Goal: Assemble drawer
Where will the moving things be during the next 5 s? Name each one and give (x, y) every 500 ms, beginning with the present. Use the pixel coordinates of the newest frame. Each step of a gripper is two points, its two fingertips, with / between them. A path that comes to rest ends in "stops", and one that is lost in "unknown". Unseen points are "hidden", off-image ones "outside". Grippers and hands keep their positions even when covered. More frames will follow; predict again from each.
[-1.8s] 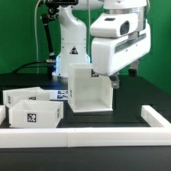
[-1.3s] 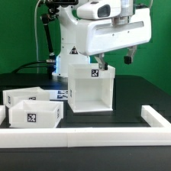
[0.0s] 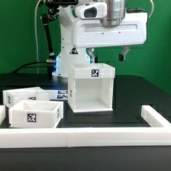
white drawer housing: (91, 87) (91, 87) (91, 87) (92, 87) (92, 87) (94, 90) (102, 97) (109, 102) (111, 103) (110, 102) (112, 100)
gripper: (97, 62)/(120, 61) (99, 67)/(121, 65) (99, 72)/(120, 70) (108, 72)/(111, 71) (109, 71)/(110, 71) (109, 73)/(110, 73) (120, 79)/(122, 79) (129, 84)/(131, 83) (132, 85)/(134, 84) (134, 84)/(136, 84) (137, 86)/(139, 86)

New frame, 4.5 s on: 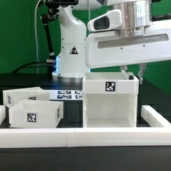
white drawer housing: (110, 102) (112, 100) (119, 100) (127, 100) (134, 102) (138, 104) stops
gripper: (134, 84)/(136, 84) (137, 86)/(139, 86) (137, 85)/(138, 85) (139, 86)/(140, 86) (143, 88)/(144, 88) (149, 91)/(150, 91) (148, 90)/(153, 92) (138, 77)/(158, 78) (128, 72)/(152, 71) (118, 73)/(149, 71) (106, 71)/(137, 66)

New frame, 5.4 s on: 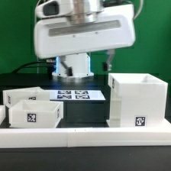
small white drawer tray: (36, 115) (36, 115) (36, 115) (36, 115) (36, 115) (36, 115) (35, 115) (35, 115) (40, 111) (44, 112) (49, 113)
gripper: (76, 75)/(106, 71) (59, 80)/(89, 76) (51, 93)/(80, 91) (44, 106)/(72, 103) (43, 111)/(70, 108) (42, 119)/(69, 118) (52, 119)/(61, 119) (55, 119)/(57, 119) (58, 112)/(60, 112) (58, 112)/(60, 112) (61, 113)/(62, 113)

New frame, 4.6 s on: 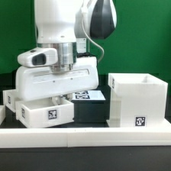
small white drawer tray: (45, 112) (50, 113) (62, 114) (75, 116) (85, 117) (90, 119) (96, 121) (98, 121) (102, 121) (107, 121) (108, 121)
gripper: (60, 113)/(62, 113) (61, 113)/(62, 113) (65, 114)/(66, 113) (64, 114)/(64, 114) (78, 116)/(78, 116) (79, 117)/(79, 116) (84, 119)/(84, 118) (85, 119)/(85, 119) (90, 120)/(90, 119) (96, 119)/(96, 119) (95, 121)/(94, 117)

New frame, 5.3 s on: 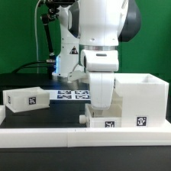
small white drawer tray: (108, 121) (108, 121) (108, 121) (108, 121) (108, 121) (109, 121) (112, 121) (120, 121) (129, 121) (135, 121) (135, 121)
gripper: (97, 120)/(95, 112) (94, 108)/(92, 99) (76, 113)/(75, 103) (71, 116)/(69, 106) (73, 122)/(71, 111) (84, 126)/(82, 117) (86, 127)/(84, 117) (100, 127)/(93, 118) (106, 127)/(98, 118) (110, 127)/(103, 118) (82, 125)/(78, 116)

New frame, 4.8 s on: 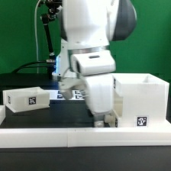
small white drawer tray: (26, 99) (26, 99) (26, 99) (26, 99) (26, 99) (26, 99) (26, 99) (26, 99) (26, 99) (28, 99) (31, 99)
gripper: (95, 127)/(89, 118) (68, 115)/(67, 107) (47, 93)/(51, 88) (44, 93)/(53, 87) (30, 88)/(50, 84) (26, 84)/(48, 81) (27, 86)/(49, 82) (31, 92)/(51, 89) (31, 101)/(50, 97) (38, 100)/(45, 99) (44, 99)/(46, 99)

